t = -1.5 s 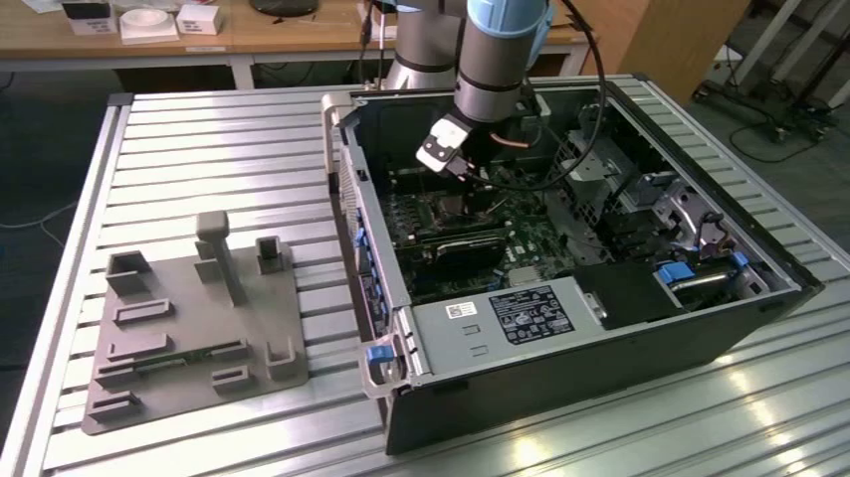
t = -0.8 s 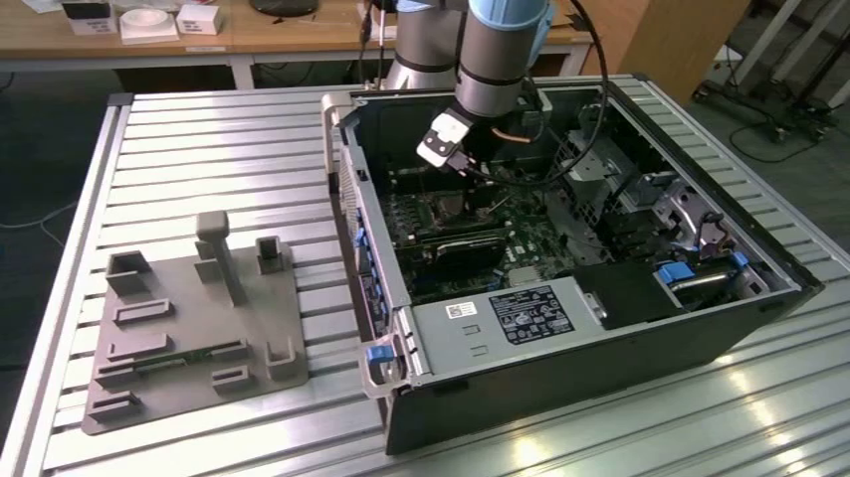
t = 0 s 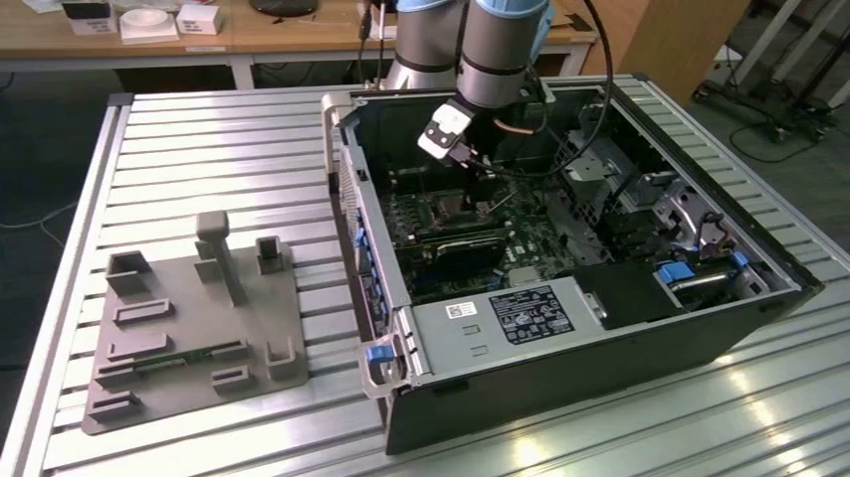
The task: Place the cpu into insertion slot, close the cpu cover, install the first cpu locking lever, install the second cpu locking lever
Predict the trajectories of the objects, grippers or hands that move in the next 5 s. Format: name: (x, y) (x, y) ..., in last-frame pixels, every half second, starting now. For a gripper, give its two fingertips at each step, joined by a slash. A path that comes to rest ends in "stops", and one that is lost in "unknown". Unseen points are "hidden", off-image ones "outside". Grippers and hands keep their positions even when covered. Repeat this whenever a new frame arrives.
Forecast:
gripper: (468, 213)/(458, 189) (468, 206)/(460, 189) (466, 199)/(462, 190) (465, 192)/(465, 192) (465, 192)/(465, 192) (465, 192)/(465, 192) (465, 192)/(465, 192) (466, 189)/(466, 188) (469, 186)/(469, 186) (481, 185)/(480, 185) (483, 179)/(483, 179)

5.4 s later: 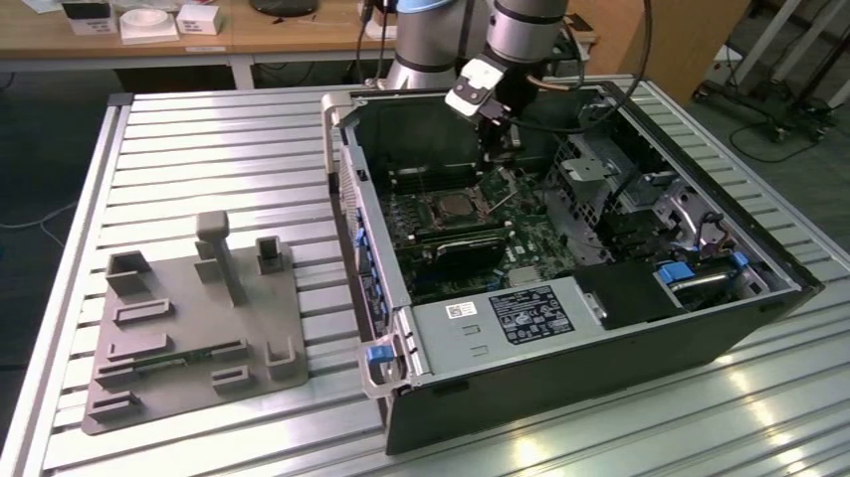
gripper: (485, 174)/(485, 174) (494, 173)/(494, 173) (503, 172)/(503, 172) (509, 171)/(509, 171) (512, 170)/(511, 170) (516, 170)/(516, 169) (519, 170)/(519, 170) (522, 173)/(522, 172) (523, 176)/(523, 176) stops

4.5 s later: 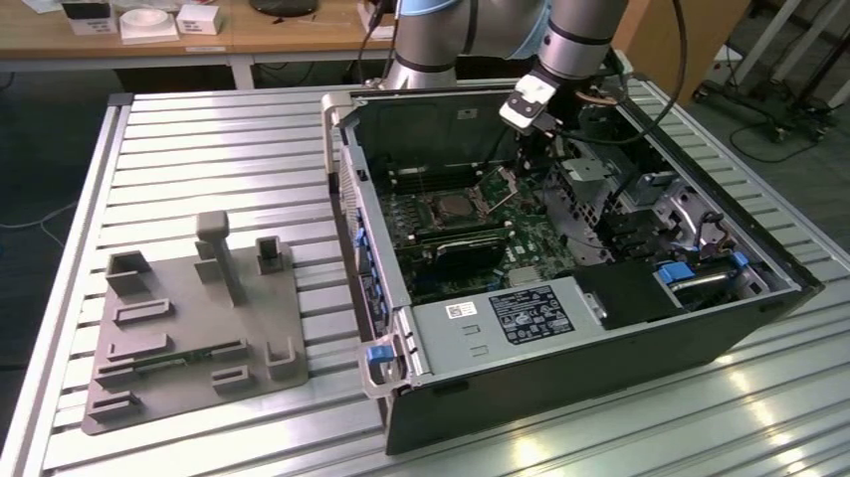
gripper: (522, 180)/(522, 180) (520, 182)/(520, 181) (517, 183)/(517, 182) (516, 183)/(516, 183) (515, 183)/(515, 183) (513, 183)/(513, 183) (510, 184)/(510, 183) (506, 184)/(506, 184) (502, 185)/(502, 184) stops

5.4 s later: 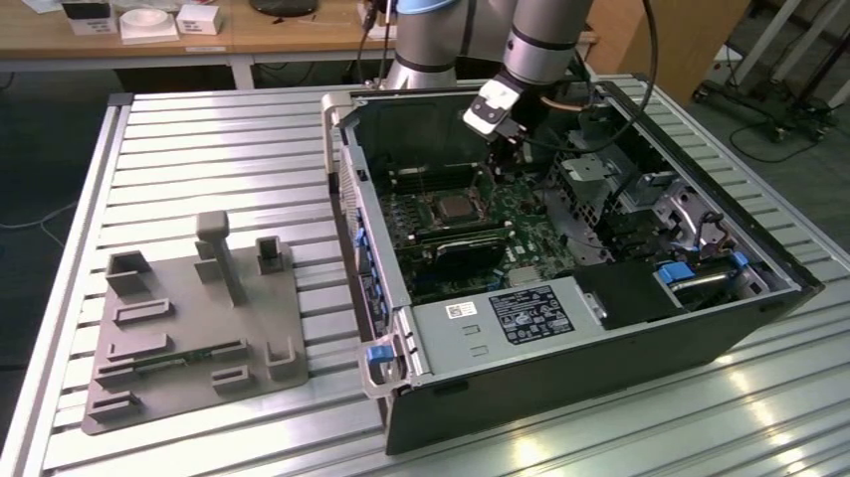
metal cpu socket cover: (482, 184) (480, 184) (471, 191) (457, 205) stops
gripper: (495, 186)/(495, 185) (493, 186)/(493, 186) (491, 186)/(490, 186) (489, 187)/(488, 186) (487, 187)/(487, 187) (485, 187)/(485, 187) (484, 187)/(484, 187) (482, 187)/(481, 187) (478, 188)/(478, 188) (474, 189)/(474, 188) (470, 189)/(470, 189)

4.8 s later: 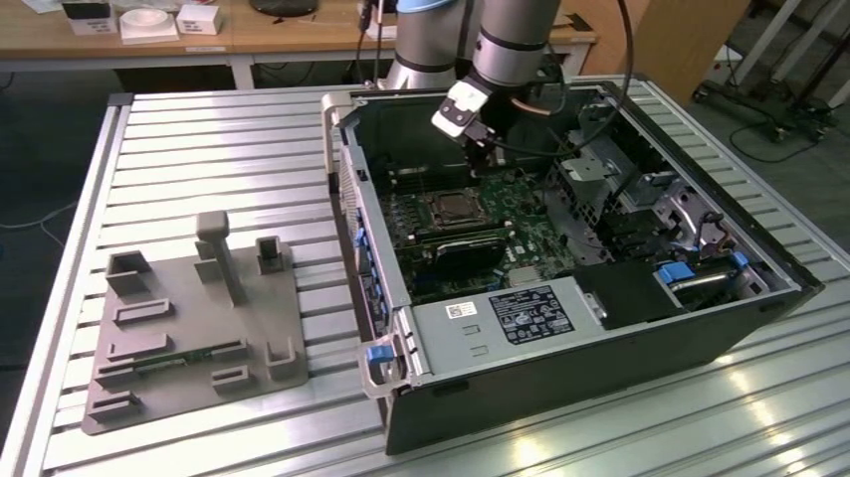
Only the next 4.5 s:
gripper: (472, 189)/(472, 189) (468, 189)/(468, 189) (465, 190)/(464, 190) (462, 190)/(462, 190) (461, 191)/(461, 190) (461, 191)/(461, 190) (460, 191)/(460, 190) (455, 195)/(455, 194) (450, 199)/(450, 199) (446, 202)/(446, 202)

